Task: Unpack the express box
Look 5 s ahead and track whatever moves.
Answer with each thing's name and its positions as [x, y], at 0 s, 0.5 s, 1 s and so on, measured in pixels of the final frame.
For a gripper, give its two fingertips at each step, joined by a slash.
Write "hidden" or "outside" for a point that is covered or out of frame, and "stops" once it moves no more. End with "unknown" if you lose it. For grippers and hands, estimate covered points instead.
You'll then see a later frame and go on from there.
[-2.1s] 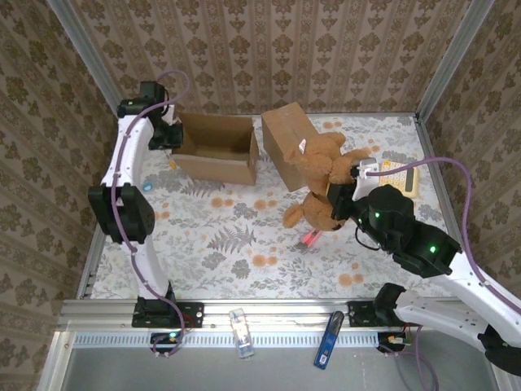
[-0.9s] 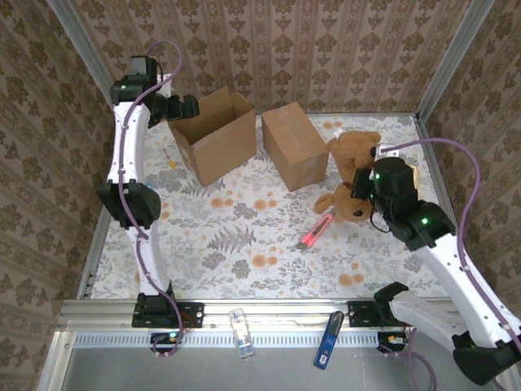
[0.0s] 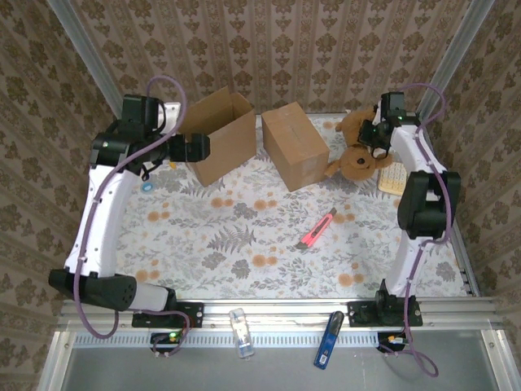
taped cardboard box: [295, 146] [295, 146] [295, 146] [295, 146] [295, 146] [299, 156] [293, 170] [286, 184] [280, 198] [276, 203] [272, 208]
robot's left gripper: [173, 146]/[205, 147] [181, 173]/[211, 174] [211, 177]/[238, 178] [257, 151]/[280, 148] [278, 153]/[297, 148] [279, 164]/[299, 159] [273, 182]/[295, 180] [258, 199]/[283, 197] [251, 211]/[278, 210] [247, 214]/[275, 214] [242, 202]/[271, 206]
robot's right gripper: [363, 138]/[365, 138] [359, 146]/[369, 150] [348, 131]/[372, 139] [309, 126]/[331, 129] [297, 136]/[316, 140] [298, 146]/[317, 150] [293, 166]/[314, 168] [281, 182]/[302, 183] [275, 194]/[297, 192] [274, 197]/[298, 193] [262, 186]/[287, 179]

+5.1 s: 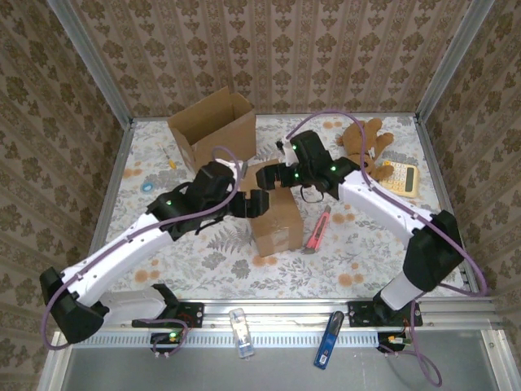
pink utility knife: [318, 231] [318, 231] [318, 231] [318, 231] [318, 231] [318, 231] [319, 231] [323, 228] [330, 208] [320, 186] [301, 180]
robot's left gripper: [241, 197]/[266, 200] [237, 218]/[238, 218] [241, 220]/[241, 220] [233, 216]/[236, 216] [212, 207]/[229, 207] [210, 206]/[228, 206] [214, 203]/[231, 203] [222, 175]/[238, 174] [221, 142]/[232, 141] [243, 155]/[258, 152] [275, 165]/[290, 165]
robot's right gripper: [260, 178]/[286, 172] [254, 166]/[277, 165] [248, 167]/[270, 167] [287, 150]/[316, 154] [321, 213]/[347, 221] [309, 231]/[333, 241] [312, 240]/[328, 246] [317, 239]/[326, 242] [326, 217]/[336, 220] [319, 200]/[329, 200] [301, 199]/[309, 199]

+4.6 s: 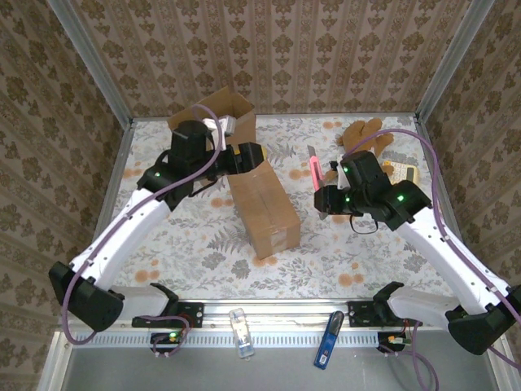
pink utility knife: [317, 182] [297, 180] [287, 181] [287, 177] [288, 171] [291, 169] [291, 168] [290, 169] [291, 170] [293, 167] [284, 169]
robot's left gripper: [249, 156]/[264, 153] [276, 166]/[291, 165] [283, 164]/[290, 164] [287, 162]/[289, 162] [289, 153]/[290, 152] [292, 152]/[293, 152] [292, 150]/[293, 150] [292, 150]/[293, 149] [289, 151]/[290, 151] [242, 149]/[251, 149] [220, 175]/[233, 172]
robot's right gripper: [317, 200]/[326, 200] [297, 198]/[305, 198] [288, 199]/[295, 199] [281, 198]/[298, 197] [279, 190]/[294, 189] [277, 179]/[283, 178] [279, 178]/[282, 177] [280, 177]/[281, 177] [279, 178]/[280, 177] [286, 171]/[289, 171] [278, 178]/[282, 177]

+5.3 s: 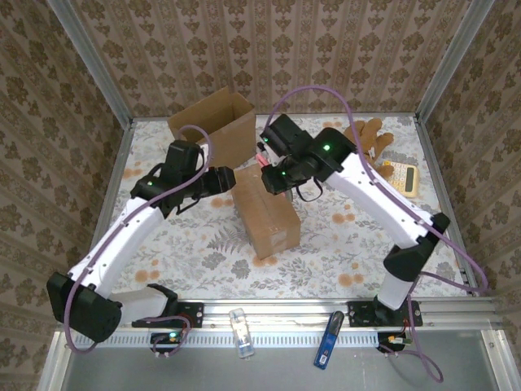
robot's left gripper: [221, 182]/[233, 179] [225, 190]/[235, 186] [232, 191]/[241, 187] stops
robot's right gripper: [270, 183]/[275, 181] [267, 185]/[272, 182] [264, 190]/[269, 188] [264, 190]/[269, 187] [265, 190]/[270, 187] [265, 191]/[270, 188] [265, 192]/[269, 190] [265, 193]/[269, 190] [264, 195]/[269, 192] [264, 197]/[269, 194] [265, 199]/[270, 196]

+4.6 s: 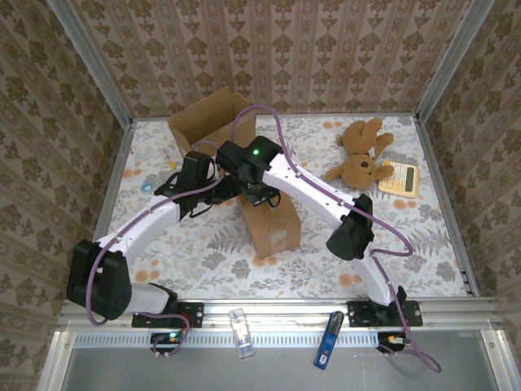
pink utility knife: hidden hidden hidden hidden hidden hidden hidden hidden [279, 233] [282, 244] [288, 257]
robot's right gripper: [264, 197]/[269, 195] [265, 199]/[270, 197] [268, 202]/[273, 200] [269, 206]/[274, 203] [270, 210]/[275, 208] [274, 218]/[279, 215] [276, 225]/[281, 223] [279, 232]/[284, 230] [283, 243]/[288, 241] [286, 256]/[291, 254] [289, 268]/[295, 266]

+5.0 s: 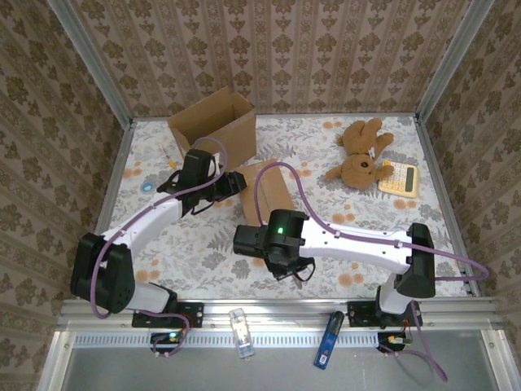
pink utility knife: [288, 257] [300, 264] [319, 259] [312, 247] [306, 232] [315, 214] [320, 203] [316, 200] [310, 194] [304, 188] [298, 185]
robot's left gripper: [237, 188]/[245, 184] [237, 187]/[246, 182] [230, 169]/[242, 166] [235, 157]/[243, 157] [231, 160]/[239, 160] [216, 177]/[225, 177] [214, 195]/[223, 195] [199, 185]/[216, 184] [238, 165]/[254, 170] [281, 167]/[292, 176] [291, 168]/[299, 178]
robot's right gripper: [289, 268]/[295, 266] [293, 279]/[299, 276] [326, 260]/[332, 259] [308, 248]/[313, 248] [304, 232]/[309, 232] [315, 214]/[320, 214] [318, 205]/[323, 206] [328, 198]/[333, 199] [307, 203]/[311, 202] [294, 202]/[296, 200] [287, 198]/[289, 196]

